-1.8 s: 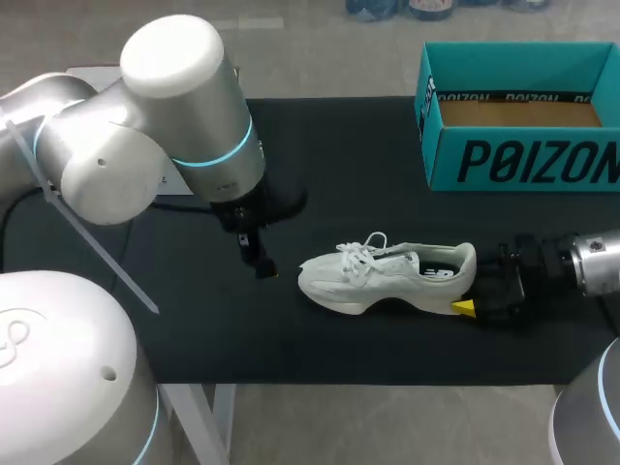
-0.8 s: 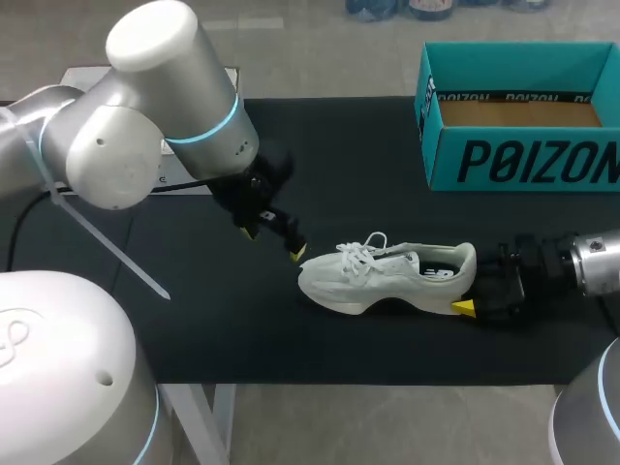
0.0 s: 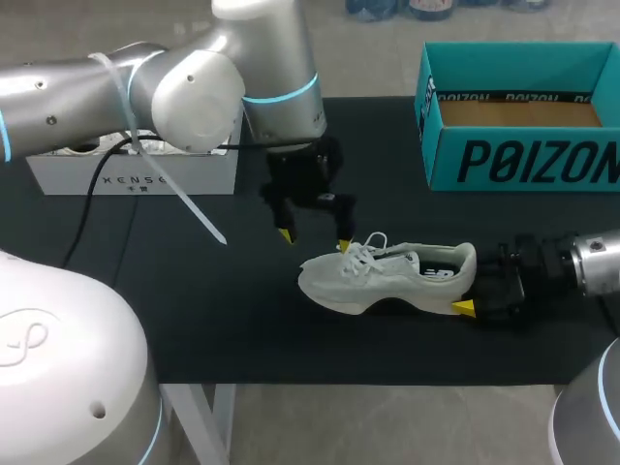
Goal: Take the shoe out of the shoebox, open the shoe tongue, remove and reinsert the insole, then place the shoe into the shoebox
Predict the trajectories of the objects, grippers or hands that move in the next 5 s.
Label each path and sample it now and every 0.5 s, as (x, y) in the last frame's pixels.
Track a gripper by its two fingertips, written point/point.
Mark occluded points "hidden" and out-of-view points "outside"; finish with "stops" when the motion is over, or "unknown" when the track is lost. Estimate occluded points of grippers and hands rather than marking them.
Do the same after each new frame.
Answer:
robot's left gripper: (298, 241)/(344, 249) (297, 241)/(346, 250) (330, 245)/(381, 257) (358, 248)/(408, 260) (370, 255)/(420, 265) (375, 258)/(424, 268) (386, 261)/(419, 269) (394, 259)/(398, 260) (368, 251)/(375, 252) (336, 256)/(368, 257) (345, 255)/(381, 256)

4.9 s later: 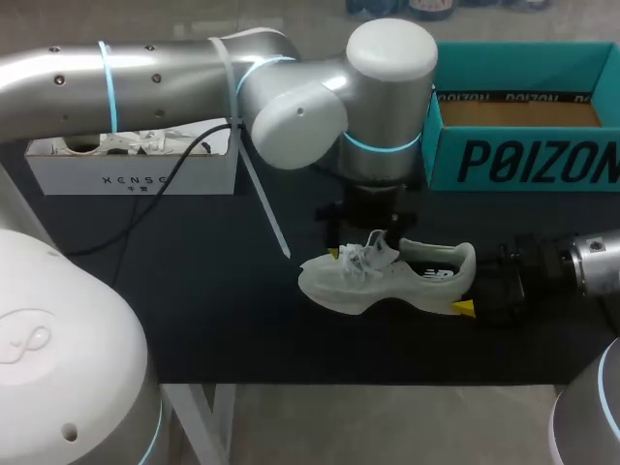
robot's left gripper: (339, 255)/(382, 256) (362, 253)/(372, 253) (337, 258)/(352, 258) (330, 263)/(343, 262) (327, 246)/(361, 246) (347, 218)/(397, 234) (357, 219)/(392, 251) (371, 213)/(383, 252) (414, 226)/(416, 239) (418, 256)/(418, 256) (411, 266)/(411, 266)

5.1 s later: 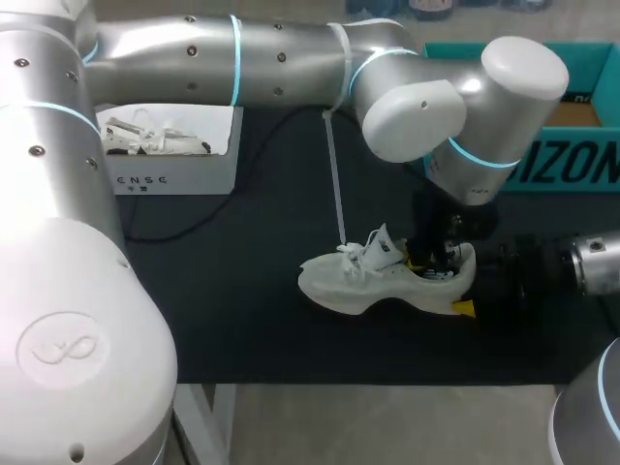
blue and black insole: (391, 279) (391, 279) (391, 279) hidden hidden hidden hidden hidden hidden (402, 275) (423, 271)
robot's left gripper: (410, 269)/(410, 269) (407, 287)/(407, 287) (405, 284)/(407, 293) (402, 288)/(403, 294) (402, 288)/(402, 289) (395, 289)/(395, 290) (394, 286)/(394, 287) (393, 280)/(393, 280) (385, 276)/(385, 276) (391, 277)/(391, 277) (424, 277)/(424, 278)

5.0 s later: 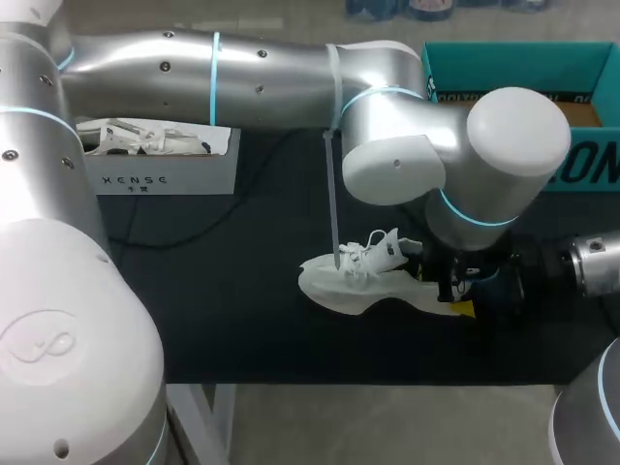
blue and black insole: (423, 271) (429, 269) (428, 269) (428, 270) (429, 270) (442, 266) (466, 259) (463, 234) (432, 217) (434, 208) (436, 199)
robot's left gripper: (424, 277)/(424, 278) (432, 273)/(432, 273) (430, 271)/(430, 275) (426, 264)/(430, 287) (429, 268)/(431, 281) (436, 270)/(436, 271) (467, 263)/(467, 264) (466, 228)/(466, 229) (429, 208)/(429, 208) (426, 209)/(426, 210) (428, 195)/(428, 196)

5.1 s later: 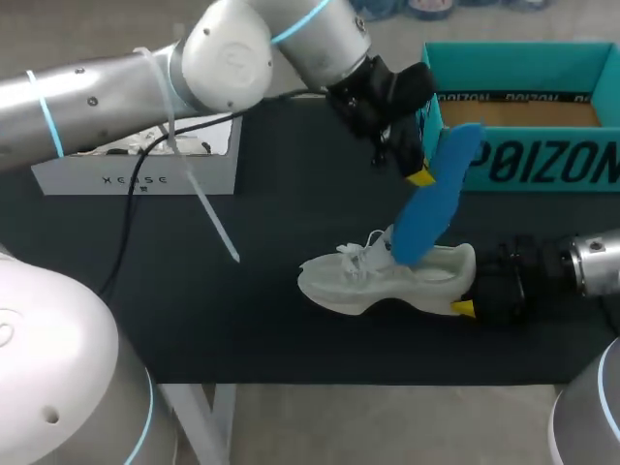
blue and black insole: (436, 197) (429, 147) (402, 135) (384, 130) (371, 126) stops
robot's left gripper: (428, 184)/(428, 184) (421, 135)/(421, 135) (391, 122)/(391, 122) (365, 123)/(364, 123) (358, 113)/(358, 113) stops
robot's right gripper: (452, 307)/(448, 273) (452, 307)/(448, 273) (452, 307)/(448, 273) (452, 307)/(448, 273) (452, 307)/(448, 273) (452, 307)/(448, 273) (456, 307)/(453, 269) (481, 298)/(480, 260) (503, 282)/(504, 242) (499, 273)/(505, 228) (496, 260)/(497, 215)

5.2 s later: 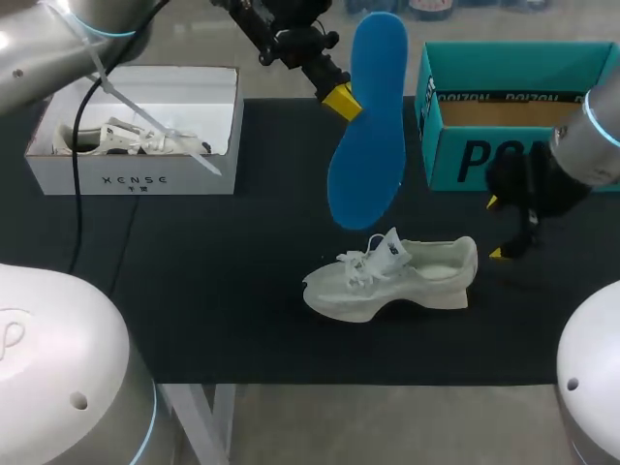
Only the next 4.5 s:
white sneaker: (391, 280) (391, 280) (391, 280) (391, 280) (391, 280) (391, 280) (391, 280) (391, 280) (396, 274) (400, 268)
blue and black insole: (369, 124) (373, 120) (377, 116) (381, 111) stops
robot's left gripper: (356, 113)/(355, 113) (356, 113)/(355, 113) (358, 109)/(358, 110) (365, 99)/(365, 99) stops
robot's right gripper: (496, 257)/(493, 213) (492, 262)/(489, 216) (493, 262)/(490, 217) (494, 262)/(491, 216) (484, 258)/(483, 213) (449, 254)/(449, 212) (440, 265)/(441, 224) (435, 273)/(435, 238) (439, 260)/(439, 254) (447, 244)/(447, 242)

